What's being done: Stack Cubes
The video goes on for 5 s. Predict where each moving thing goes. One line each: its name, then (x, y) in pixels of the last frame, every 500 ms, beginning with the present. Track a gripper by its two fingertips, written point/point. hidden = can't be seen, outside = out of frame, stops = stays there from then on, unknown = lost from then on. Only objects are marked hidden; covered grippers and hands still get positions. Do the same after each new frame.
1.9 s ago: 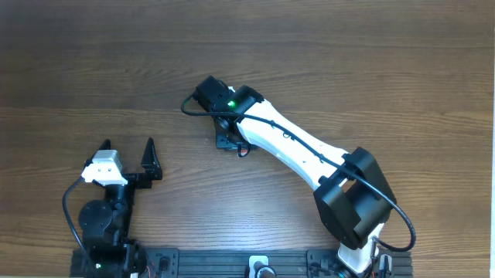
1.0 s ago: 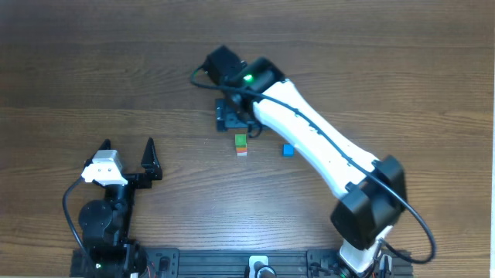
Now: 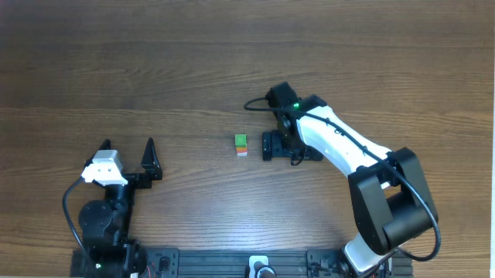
robot's right gripper: (271, 156)/(305, 156) (272, 152)/(304, 152) (278, 152)/(302, 152) (279, 151)/(299, 151) (281, 152)/(296, 152) (283, 152)/(292, 152) (286, 153)/(291, 153) (258, 121)/(264, 120) (242, 136)/(249, 136) (236, 137)/(242, 136) (236, 138)/(242, 137)

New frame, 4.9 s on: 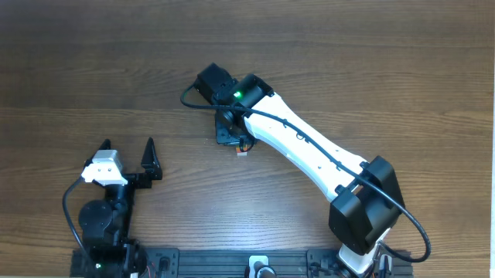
robot's right gripper: (236, 138)/(242, 137) (237, 139)/(244, 139) (238, 139)/(244, 139) (238, 140)/(244, 139) (236, 139)/(245, 139) (231, 140)/(250, 138) (226, 124)/(264, 122) (320, 77)/(361, 86) (346, 112)/(387, 122) (344, 145)/(385, 149) (329, 150)/(370, 147)

